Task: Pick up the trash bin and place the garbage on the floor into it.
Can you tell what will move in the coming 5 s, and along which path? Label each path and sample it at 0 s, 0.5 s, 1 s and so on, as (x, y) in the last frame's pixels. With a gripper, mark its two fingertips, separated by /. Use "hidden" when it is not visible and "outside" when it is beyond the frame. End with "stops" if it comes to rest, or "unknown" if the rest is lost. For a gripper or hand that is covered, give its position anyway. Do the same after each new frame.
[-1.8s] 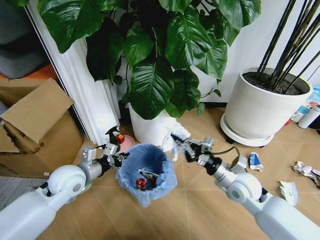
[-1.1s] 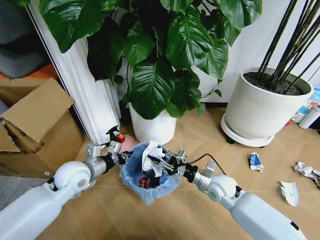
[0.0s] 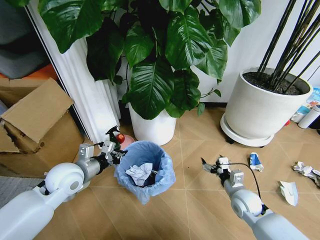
trash bin with blue liner: (145, 170) (138, 169) (131, 167) (131, 167) (131, 166) (131, 165) (133, 168) (140, 178) (147, 176) (147, 172) (146, 173)
crumpled white paper: (139, 173) (132, 173) (126, 172) (126, 171) (126, 170) (126, 170) (127, 172) (135, 181) (142, 179) (142, 176) (140, 176)
white plastic cup lid: hidden hidden (227, 184) (227, 183) (227, 182) (228, 184) (227, 173) (191, 142) (162, 138) (150, 152) (151, 160)
robot's left gripper: (126, 152)/(126, 152) (117, 151)/(117, 151) (111, 149)/(111, 149) (111, 149)/(111, 149) (110, 149)/(111, 149) (111, 148)/(111, 148) (112, 150)/(112, 150) (123, 160)/(123, 160) (129, 158)/(129, 158) (129, 153)/(129, 153) (128, 154)/(128, 154)
robot's right gripper: (217, 154)/(201, 157) (228, 175)/(212, 174) (227, 183)/(212, 181) (223, 183)/(211, 182) (223, 184)/(217, 183) (223, 186)/(223, 186) (223, 177)/(223, 177) (185, 137)/(185, 137) (150, 146)/(150, 146) (149, 159)/(148, 161) (156, 158)/(152, 170)

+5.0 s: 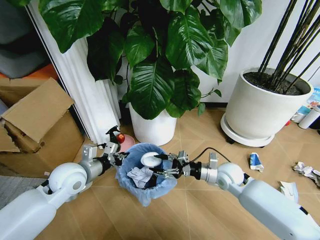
trash bin with blue liner: (146, 173) (144, 172) (139, 166) (134, 170) (131, 175) (133, 178) (133, 178) (133, 178) (132, 178) (132, 178) (128, 179)
crumpled white paper: (140, 176) (138, 176) (133, 170) (127, 173) (126, 179) (126, 181) (126, 180) (126, 180) (126, 181) (126, 181) (122, 182)
white plastic cup lid: (151, 160) (154, 164) (149, 158) (143, 160) (142, 166) (143, 168) (143, 168) (143, 167) (142, 168) (142, 168) (138, 170)
crushed blue and white paper cup: (255, 162) (255, 162) (255, 162) (255, 162) (249, 163) (230, 164) (221, 170) (212, 175) (208, 175) (202, 175) (200, 175)
light blue face mask: (289, 193) (289, 193) (289, 193) (289, 193) (282, 194) (261, 196) (251, 205) (242, 210) (237, 211) (230, 211) (227, 211)
crumpled white and brown paper: (309, 173) (309, 173) (309, 173) (309, 173) (305, 175) (286, 177) (277, 184) (270, 189) (265, 190) (260, 190) (258, 190)
robot's left gripper: (128, 154)/(128, 154) (126, 154)/(126, 154) (120, 151)/(121, 151) (115, 147)/(115, 147) (112, 158)/(112, 158) (111, 160)/(111, 160) (112, 161)/(112, 161) (111, 160)/(111, 160) (111, 160)/(111, 160) (111, 161)/(111, 161) (107, 162)/(107, 162)
robot's right gripper: (156, 158)/(152, 170) (166, 152)/(160, 167) (218, 145)/(204, 150) (241, 160)/(225, 163) (252, 169)/(235, 170) (249, 171)/(233, 173) (248, 171)/(232, 174) (245, 172)/(229, 175) (243, 174)/(227, 177) (238, 177)/(223, 180) (221, 175)/(207, 176)

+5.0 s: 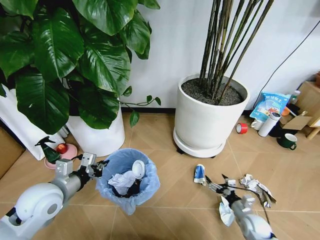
trash bin with blue liner: (128, 179) (126, 179) (127, 177) (135, 174) (145, 170) (155, 170) (161, 170) (160, 169) (158, 169) (155, 168) (153, 171)
crumpled white paper: (122, 182) (121, 181) (121, 180) (129, 177) (139, 174) (148, 173) (155, 173) (155, 173) (153, 172) (151, 172) (149, 174)
white plastic cup lid: (138, 170) (137, 169) (137, 167) (145, 165) (155, 162) (164, 162) (170, 162) (169, 163) (165, 165) (161, 166) (158, 169)
crushed blue and white paper cup: (200, 175) (200, 175) (200, 175) (199, 167) (198, 157) (187, 146) (174, 148) (164, 154) (154, 159) (144, 165) (141, 168)
robot's left gripper: (107, 162)/(107, 162) (105, 161)/(105, 161) (106, 160)/(106, 160) (107, 159)/(107, 159) (126, 153)/(126, 153) (135, 151)/(135, 151) (141, 152)/(141, 152) (143, 151)/(143, 151) (143, 151)/(143, 151) (136, 151)/(136, 151) (134, 151)/(134, 152)
robot's right gripper: (221, 175)/(207, 176) (207, 174)/(198, 175) (205, 176)/(203, 176) (207, 172)/(207, 172) (206, 161)/(206, 161) (194, 149)/(194, 149) (182, 153)/(182, 153) (172, 156)/(172, 156) (173, 153)/(170, 160) (212, 157)/(199, 161) (241, 198)/(224, 193)

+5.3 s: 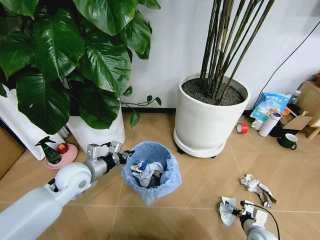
trash bin with blue liner: (151, 171) (152, 170) (152, 169) (151, 169) (152, 170) (159, 172) (166, 173) (166, 173) (166, 172) (163, 170) (162, 173)
crumpled white paper: (147, 174) (148, 173) (147, 172) (147, 173) (148, 173) (153, 176) (160, 177) (160, 177) (159, 176) (157, 176) (155, 179)
white plastic cup lid: (157, 169) (158, 167) (158, 166) (157, 167) (158, 168) (164, 170) (171, 172) hidden hidden hidden hidden
crushed blue and white paper cup: (139, 168) (139, 167) (139, 166) (139, 166) (140, 167) (147, 169) (154, 170) (154, 170) (154, 169) (151, 168) (150, 170)
light blue face mask: (227, 211) (227, 211) (226, 211) (227, 200) (223, 185) (199, 161) (179, 155) (172, 158) (166, 160) (166, 160) (166, 163)
robot's left gripper: (133, 152)/(133, 152) (133, 151)/(133, 151) (132, 150)/(132, 150) (132, 149)/(132, 149) (132, 151)/(132, 151) (139, 152)/(139, 152) (148, 154)/(148, 154) (149, 154)/(149, 154) (149, 152)/(149, 152) (146, 150)/(146, 150) (146, 152)/(146, 152)
robot's right gripper: (244, 209)/(227, 202) (237, 209)/(221, 203) (232, 209)/(224, 205) (228, 207)/(228, 207) (227, 191)/(227, 191) (198, 151)/(198, 151) (176, 148)/(176, 148) (165, 152)/(164, 155) (168, 148)/(162, 158) (184, 145)/(175, 157) (187, 127)/(178, 140)

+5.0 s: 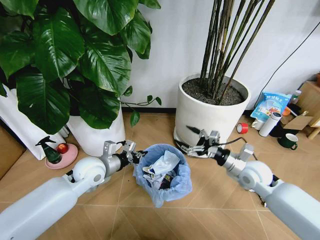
trash bin with blue liner: (162, 173) (161, 169) (158, 165) (155, 162) (153, 162) (152, 163) (152, 163) (152, 164) (154, 164) (161, 165) (163, 167)
crumpled white paper: (155, 179) (154, 175) (151, 171) (148, 168) (146, 168) (145, 170) (145, 170) (145, 170) (147, 170) (155, 171) (157, 173)
crushed blue and white paper cup: (150, 170) (149, 166) (146, 163) (143, 160) (140, 160) (139, 161) (139, 161) (140, 162) (142, 161) (150, 163) (152, 165)
light blue face mask: (166, 163) (163, 158) (160, 154) (156, 152) (154, 152) (154, 153) (154, 153) (154, 154) (156, 154) (164, 156) (166, 158)
crumpled white and brown paper: (258, 190) (258, 190) (258, 190) (258, 189) (256, 189) (254, 188) (252, 183) (250, 177) (243, 167) (225, 151) (203, 142)
robot's left gripper: (146, 152)/(146, 152) (143, 148)/(143, 148) (140, 144)/(141, 144) (137, 142)/(137, 142) (134, 143)/(134, 143) (133, 144)/(133, 144) (132, 144)/(133, 144) (133, 145)/(133, 145) (135, 145)/(135, 145) (146, 146)/(146, 146) (148, 148)/(148, 148)
robot's right gripper: (187, 127)/(178, 140) (226, 152)/(211, 156) (271, 184)/(252, 183) (269, 195)/(252, 190) (260, 186)/(243, 182) (251, 186)/(239, 182) (248, 183)/(244, 182) (249, 181)/(249, 181) (248, 171)/(247, 171) (229, 154)/(229, 154) (208, 143)/(208, 143)

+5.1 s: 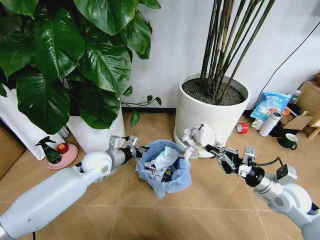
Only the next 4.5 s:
trash bin with blue liner: (163, 167) (166, 165) (169, 166) (168, 166) (157, 166) (138, 170) (128, 171) (120, 173) (112, 177) (109, 175)
crumpled white paper: (157, 173) (161, 171) (162, 173) (162, 175) (150, 175) (133, 180) (121, 180) (112, 182) (103, 187) (100, 185)
crushed blue and white paper cup: (152, 166) (155, 163) (157, 164) (155, 165) (143, 166) (126, 170) (115, 170) (107, 172) (98, 178) (96, 175)
light blue face mask: (166, 158) (169, 156) (171, 157) (170, 155) (158, 155) (141, 158) (130, 160) (121, 162) (112, 166) (109, 164)
crumpled white and brown paper: (199, 141) (182, 148) (172, 155) (164, 166) (153, 166) (135, 170) (128, 173) (121, 176) (112, 180) (110, 177)
robot's left gripper: (148, 148)/(148, 148) (151, 145)/(151, 145) (152, 146)/(152, 146) (151, 146)/(151, 146) (139, 147)/(139, 147) (119, 154)/(119, 154) (112, 154)/(112, 154) (104, 156)/(104, 156) (92, 163)/(92, 163) (87, 160)/(87, 160)
robot's right gripper: (204, 146)/(204, 146) (187, 151)/(187, 151) (179, 152)/(178, 155) (182, 147)/(178, 157) (209, 141)/(199, 149) (250, 154)/(234, 156) (279, 167)/(259, 167) (277, 168)/(256, 168) (273, 169)/(253, 169) (271, 168)/(251, 168)

